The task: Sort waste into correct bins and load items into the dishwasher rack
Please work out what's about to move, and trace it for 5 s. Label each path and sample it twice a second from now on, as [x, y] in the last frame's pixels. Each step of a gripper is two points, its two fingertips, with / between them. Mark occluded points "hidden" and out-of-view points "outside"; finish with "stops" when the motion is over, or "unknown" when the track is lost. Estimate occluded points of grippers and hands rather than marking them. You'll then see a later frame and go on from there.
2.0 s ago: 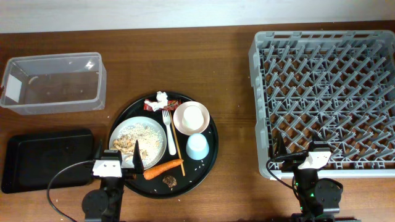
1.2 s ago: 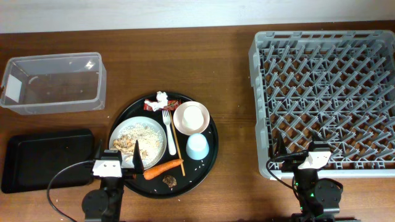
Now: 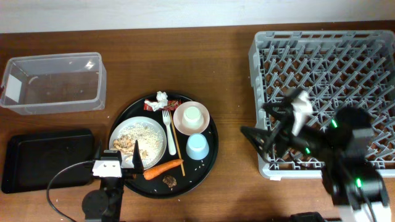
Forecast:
light blue cup: [197, 146] [197, 146] [197, 146] [221, 141] [279, 128] [338, 116] [364, 120] stops
white cup: [193, 117] [193, 117] [193, 117] [193, 117] [193, 117] [193, 117] [193, 117] [193, 117] [193, 117] [193, 117] [206, 93]
robot's right gripper: [243, 129]/[262, 106] [188, 138]/[214, 127] [183, 147]/[209, 140] [188, 147]/[208, 141] [205, 127]/[225, 123] [370, 82]/[387, 97] [370, 97]/[391, 114] [266, 50]/[291, 52] [179, 116]/[202, 109] [183, 119]/[202, 114] [202, 86]/[220, 84]

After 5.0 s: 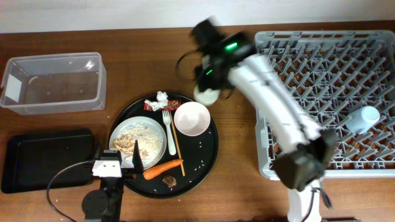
white cup: [206, 93] [374, 68] [350, 82] [340, 90] [340, 90] [340, 90] [340, 90] hidden [340, 90] stops
pink bowl: [192, 118] [192, 118] [192, 118] [192, 118] [192, 118] [192, 118] [192, 118] [261, 103] [318, 111] [330, 120] [329, 121]
robot's right gripper: [202, 86]/[220, 84] [374, 57]/[392, 68] [346, 70]/[366, 82] [299, 58]/[327, 68] [176, 107]/[190, 101] [168, 127]/[180, 121] [178, 129]/[180, 128] [209, 77]/[209, 77] [313, 105]/[313, 105] [330, 105]/[330, 105] [325, 113]/[326, 115]

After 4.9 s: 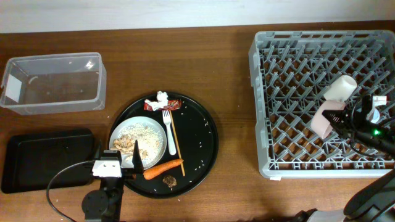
pink bowl: [327, 119] [339, 128] [343, 146] [343, 146] hidden hidden hidden hidden hidden hidden hidden
robot's left gripper: [101, 141]/[135, 141] [101, 141]/[135, 141] [101, 141]/[135, 141] [101, 141]/[135, 141] [101, 141]/[135, 141] [149, 141]/[172, 163] [150, 129]/[175, 134] [153, 136]/[176, 135] [155, 138]/[171, 139] [152, 141]/[167, 142] [159, 140]/[166, 141]
robot's right gripper: [323, 113]/[323, 114] [334, 114]/[341, 130] [322, 101]/[344, 119] [196, 119]/[225, 112] [226, 90]/[254, 93] stops

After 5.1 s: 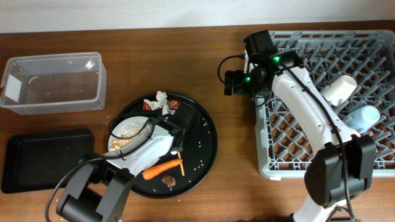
grey plate: [136, 143] [138, 132] [120, 115] [88, 126] [57, 137] [52, 142] [47, 136] [45, 137] [57, 136] [87, 137] [116, 137]
rice and food scraps: [135, 142] [135, 133] [115, 117] [85, 136] [56, 154] [54, 165] stops
robot's left gripper: [161, 140]/[165, 141] [165, 130]/[165, 130] [151, 111]/[151, 111] [84, 111]/[84, 111] [62, 112]/[62, 112] [41, 120]/[41, 120] [28, 120]/[28, 120] [24, 124]/[24, 124] [24, 122]/[24, 122] [57, 106]/[57, 106] [143, 116]/[143, 116]

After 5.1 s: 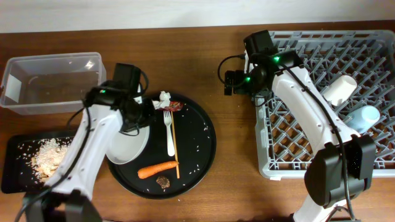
grey plate: [122, 137] [135, 140] [135, 138] stops
brown food lump: [163, 182] [162, 181] [162, 181] hidden hidden hidden hidden hidden hidden [71, 162] [71, 162]
robot's left gripper: [148, 120]/[148, 120] [156, 127]/[159, 126] [156, 137]/[164, 136] [151, 178]/[171, 173] [153, 190]/[170, 180] [157, 182]/[165, 178] [146, 165]/[153, 161] [59, 161]/[62, 152] [66, 158]/[71, 147] [141, 147]/[166, 145] [148, 153]/[169, 157]

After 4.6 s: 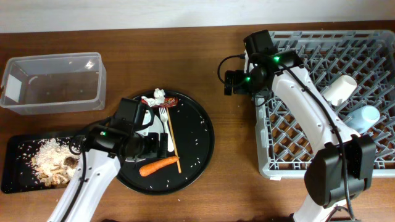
carrot: [158, 166] [158, 166] [158, 166] [158, 167] [159, 170] [159, 172] [157, 171] [151, 163] [140, 147] [128, 132] [67, 141]
robot's left gripper: [136, 147]/[166, 146] [153, 155]/[175, 161] [155, 158]/[175, 167] [155, 163]/[173, 172] [155, 167]/[171, 176] [159, 168]/[168, 173] [156, 166]/[167, 173] [153, 170]/[164, 177] [156, 168]/[162, 171] [128, 129]/[134, 129] [46, 149]/[49, 143]

